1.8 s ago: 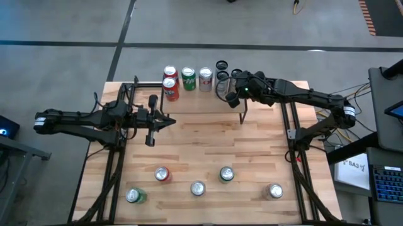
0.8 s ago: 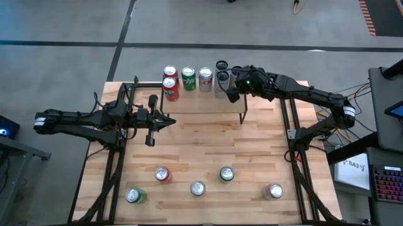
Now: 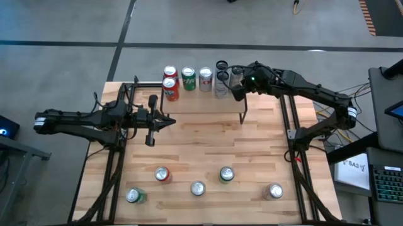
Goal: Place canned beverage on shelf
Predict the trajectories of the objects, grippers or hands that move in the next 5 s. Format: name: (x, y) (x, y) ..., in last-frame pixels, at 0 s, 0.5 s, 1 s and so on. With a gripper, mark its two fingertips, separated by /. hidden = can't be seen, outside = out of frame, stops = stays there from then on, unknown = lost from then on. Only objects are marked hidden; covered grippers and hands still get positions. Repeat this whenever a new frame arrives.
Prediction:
robot's right gripper: (240, 82)/(240, 82) (237, 78)/(237, 78) (235, 77)/(235, 77) (237, 78)/(237, 78) (233, 78)/(233, 78) (235, 76)/(235, 76) (236, 75)/(236, 75) (237, 67)/(237, 67) (237, 66)/(237, 66) stops

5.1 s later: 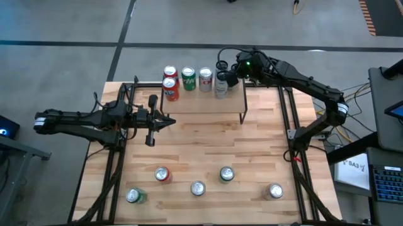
robot's left gripper: (176, 121)/(176, 121) (176, 121)/(176, 121) (176, 121)/(176, 121) (176, 121)/(176, 121) (176, 121)/(176, 121) (176, 121)/(176, 121) (176, 121)/(176, 121) (177, 124)/(177, 124) (187, 138)/(187, 138) (186, 154)/(186, 154) (161, 162)/(161, 162)
robot's right gripper: (234, 65)/(234, 65) (235, 65)/(235, 65) (239, 79)/(239, 79) (235, 77)/(235, 77) (236, 74)/(236, 74) (235, 73)/(235, 73) (233, 76)/(233, 76) (232, 100)/(232, 100) (233, 118)/(233, 118) (233, 122)/(233, 122) (233, 122)/(233, 122)

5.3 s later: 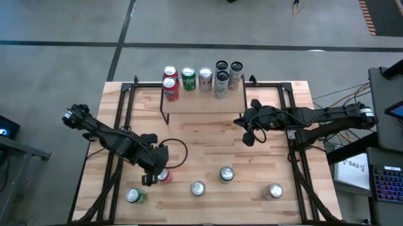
red soda can: (164, 175) (164, 175) hidden hidden hidden hidden hidden (180, 166) (192, 156) (193, 156) (195, 155)
robot's left gripper: (160, 162)/(160, 164) (162, 155)/(161, 172) (161, 163)/(159, 181) (163, 165)/(162, 183) (163, 165)/(161, 182) (167, 167)/(165, 182) (167, 168)/(165, 181) (183, 158)/(179, 171) (193, 149)/(187, 162) (194, 148)/(188, 160) (197, 146)/(190, 158)
robot's right gripper: (233, 123)/(233, 122) (232, 124)/(232, 124) (232, 124)/(232, 124) (232, 124)/(232, 124) (232, 124)/(232, 124) (231, 123)/(231, 123) (231, 124)/(231, 124) (217, 140)/(217, 140) (206, 150)/(206, 148) (202, 157)/(198, 143) (197, 163)/(192, 147)

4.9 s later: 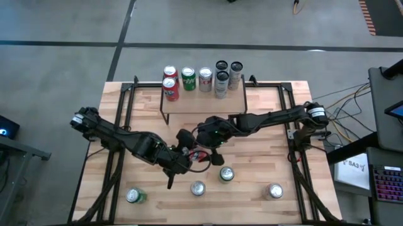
red soda can: (195, 155) (195, 153) (194, 151) (192, 145) (187, 130) (185, 114) (184, 106) (184, 104) (183, 103) stops
robot's left gripper: (196, 147)/(190, 158) (198, 145)/(191, 157) (194, 140)/(188, 154) (184, 124)/(180, 141) (171, 110)/(174, 128) (155, 103)/(161, 121) (144, 97)/(153, 112) stops
robot's right gripper: (198, 162)/(193, 147) (196, 161)/(191, 149) (194, 158)/(190, 146) (194, 156)/(190, 144) (182, 134)/(184, 122) (181, 118)/(185, 107) (179, 112)/(184, 102) (178, 109)/(183, 99) (178, 108)/(184, 98) (178, 107)/(184, 98) (172, 108)/(178, 98)

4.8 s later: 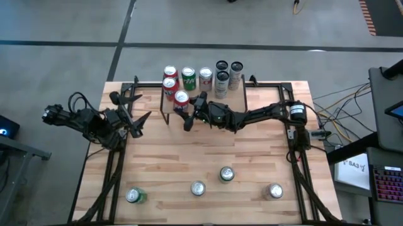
robot's right gripper: (175, 107)/(181, 98) (172, 108)/(178, 99) (175, 107)/(181, 98) (176, 105)/(184, 96) (177, 105)/(185, 96) (177, 105)/(186, 95) (177, 101)/(187, 91) (177, 101)/(187, 90) (178, 100)/(187, 89) (180, 100)/(189, 88) (192, 98)/(195, 93)

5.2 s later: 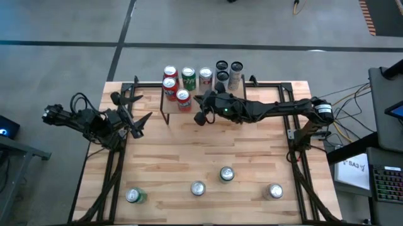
robot's left gripper: (143, 97)/(152, 112) (143, 97)/(152, 112) (144, 95)/(154, 109) (147, 91)/(154, 100) (163, 85)/(163, 85) (166, 79)/(166, 79) (165, 78)/(165, 78) (166, 79)/(166, 79) (165, 80)/(165, 80) (164, 80)/(164, 80) (161, 79)/(161, 79)
robot's right gripper: (194, 97)/(194, 96) (193, 92)/(193, 92) (186, 81)/(186, 81) (188, 71)/(188, 71) (180, 74)/(180, 73) (174, 78)/(174, 78) stops

